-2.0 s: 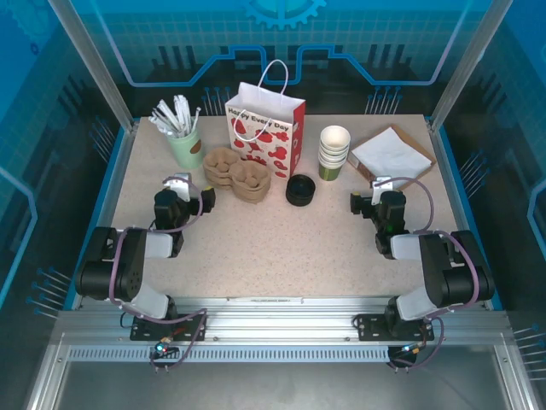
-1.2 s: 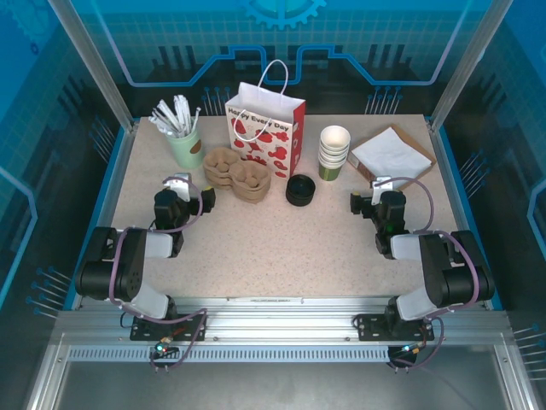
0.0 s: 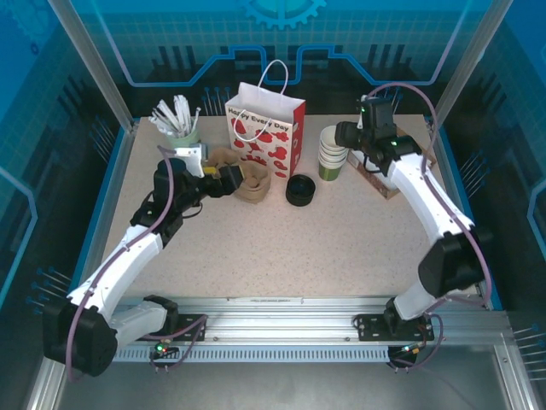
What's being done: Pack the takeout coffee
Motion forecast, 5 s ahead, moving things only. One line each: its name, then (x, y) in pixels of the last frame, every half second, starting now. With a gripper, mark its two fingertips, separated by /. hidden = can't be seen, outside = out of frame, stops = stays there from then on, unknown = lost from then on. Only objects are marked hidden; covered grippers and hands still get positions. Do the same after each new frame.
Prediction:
green paper cup: (334, 143) (334, 143) (333, 143) (335, 142) (334, 137) (333, 132) (312, 164) (288, 213) (274, 240) stops
robot's left gripper: (215, 170)/(240, 168) (212, 173)/(238, 173) (211, 174)/(238, 174) (211, 174)/(238, 174) (211, 174)/(238, 174) (211, 174)/(238, 174) (216, 181)/(241, 180) (207, 199)/(232, 197) stops
robot's right gripper: (343, 131)/(365, 133) (343, 137)/(353, 138) (346, 137)/(349, 138) (347, 135)/(350, 135) (350, 133)/(352, 133) (347, 127)/(348, 127) (355, 112)/(357, 112) (297, 208)/(299, 207) (281, 226)/(283, 225) (278, 229)/(285, 224) (285, 208)/(306, 196)

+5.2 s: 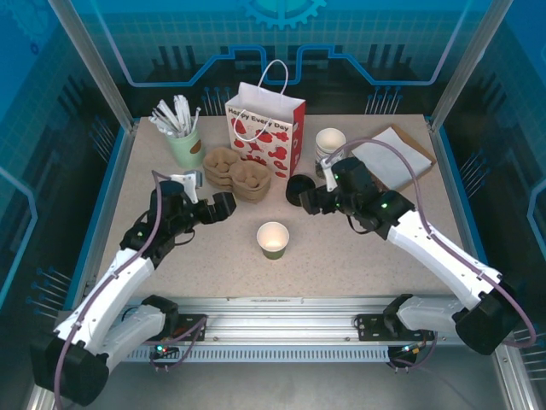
black plastic lid: (300, 187) (300, 187) (300, 187) (300, 187) (300, 187) (300, 187) (300, 185) (300, 175) (299, 159) (290, 152) (282, 146)
robot's left gripper: (208, 202)/(233, 198) (225, 194)/(250, 193) (229, 193)/(255, 192) (231, 191)/(257, 191) (231, 191)/(257, 191) (230, 190)/(256, 191) (230, 190)/(256, 191) (231, 190)/(257, 191) (243, 168)/(258, 161) (265, 150)/(271, 140) (270, 148)/(275, 137)
robot's right gripper: (306, 195)/(331, 186) (316, 189)/(342, 183) (302, 190)/(321, 186) (308, 182)/(319, 180) (310, 184)/(318, 183) (311, 183)/(316, 182) (311, 183)/(315, 183) (313, 176)/(316, 175) (309, 157)/(311, 157) (292, 149)/(293, 151) (283, 147)/(283, 149)

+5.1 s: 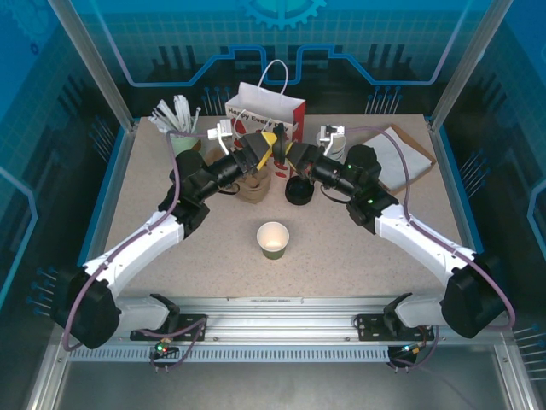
black plastic lid: (281, 144) (279, 144) (277, 151) (274, 182) (271, 214) (271, 234) stops
robot's left gripper: (271, 147)/(275, 137) (273, 147)/(276, 138) (273, 146)/(276, 138) (264, 157)/(270, 150) (259, 217)/(277, 224) (260, 228)/(278, 238) (262, 228)/(281, 238) (266, 229)/(285, 241) stops
robot's right gripper: (282, 148)/(282, 149) (279, 150)/(280, 151) (278, 148)/(279, 150) (295, 149)/(300, 156) (327, 193)/(349, 193) (326, 203)/(351, 201) (325, 205)/(350, 203) (326, 205)/(350, 204) stops

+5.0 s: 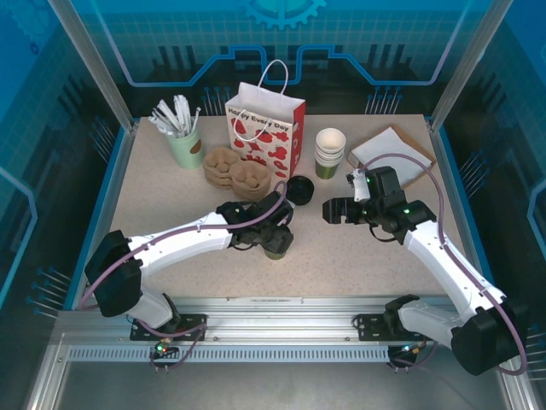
robot's left gripper: (266, 231)/(283, 242) (265, 229)/(285, 241) (261, 229)/(285, 243) (243, 225)/(269, 233) (247, 225)/(265, 224) (253, 229)/(269, 228) (255, 228)/(270, 227) (252, 229)/(271, 227) (242, 205)/(264, 205) (234, 195)/(259, 196) (224, 176)/(249, 174)
robot's right gripper: (326, 209)/(350, 207) (327, 210)/(351, 209) (325, 211)/(350, 209) (302, 224)/(324, 217) (280, 239)/(299, 231) (278, 239)/(294, 233) (280, 238)/(293, 233) (279, 232)/(296, 226) (299, 212)/(321, 202) (291, 203)/(315, 188) (282, 190)/(305, 174)

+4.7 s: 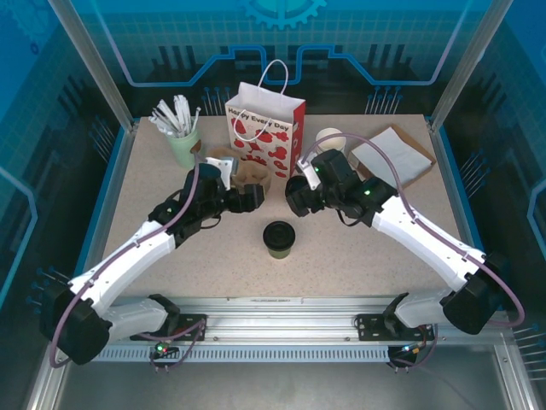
green paper cup: (279, 240) (279, 240) (279, 240) (279, 240) (279, 240) (282, 240) (292, 240) (310, 238) (326, 237) stops
black plastic lid: (279, 236) (279, 236) (279, 236) (279, 236) (279, 236) (282, 236) (292, 235) (310, 235) (326, 234) stops
robot's left gripper: (235, 188)/(261, 190) (224, 165)/(248, 166) (221, 163)/(243, 168) (230, 196)/(247, 194) (254, 238)/(267, 232) (266, 243)/(279, 236) (276, 246)/(288, 240) (295, 243)/(307, 238) (313, 240)/(326, 235) (265, 198)/(282, 196) (222, 163)/(243, 167)
robot's right gripper: (294, 198)/(319, 182) (280, 191)/(302, 175) (269, 220)/(290, 199) (271, 234)/(290, 213) (289, 234)/(307, 231) (297, 228)/(315, 228) (303, 231)/(319, 231) (320, 221)/(336, 222) (328, 219)/(344, 221) (318, 204)/(339, 198) (296, 200)/(318, 190)

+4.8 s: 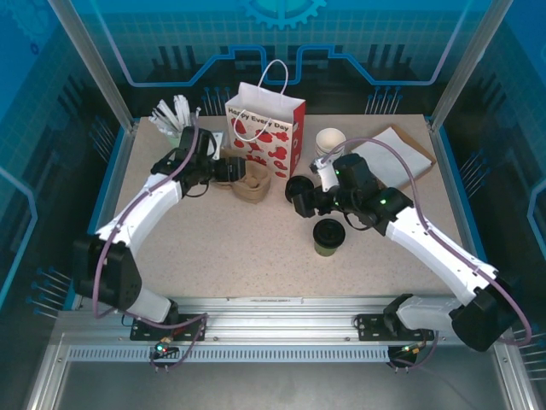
brown pulp cup carrier: (237, 169) (237, 169) (237, 169) (238, 170) (238, 166) (235, 165) (234, 191) (254, 236) (261, 250) stops
robot's left gripper: (221, 168)/(242, 168) (226, 162)/(244, 169) (229, 170)/(243, 175) (231, 169)/(242, 174) (231, 166)/(240, 169) (227, 165)/(238, 169) (219, 185)/(231, 187) (245, 245)/(256, 247) (250, 250)/(269, 253) (229, 218)/(250, 216) (239, 219)/(256, 216)
robot's right gripper: (296, 199)/(318, 189) (298, 201)/(320, 191) (298, 201)/(321, 191) (299, 203)/(321, 192) (298, 203)/(321, 193) (298, 203)/(321, 193) (299, 203)/(322, 192) (304, 202)/(327, 192) (306, 205)/(330, 195) (289, 239)/(306, 222) (266, 307)/(274, 289)

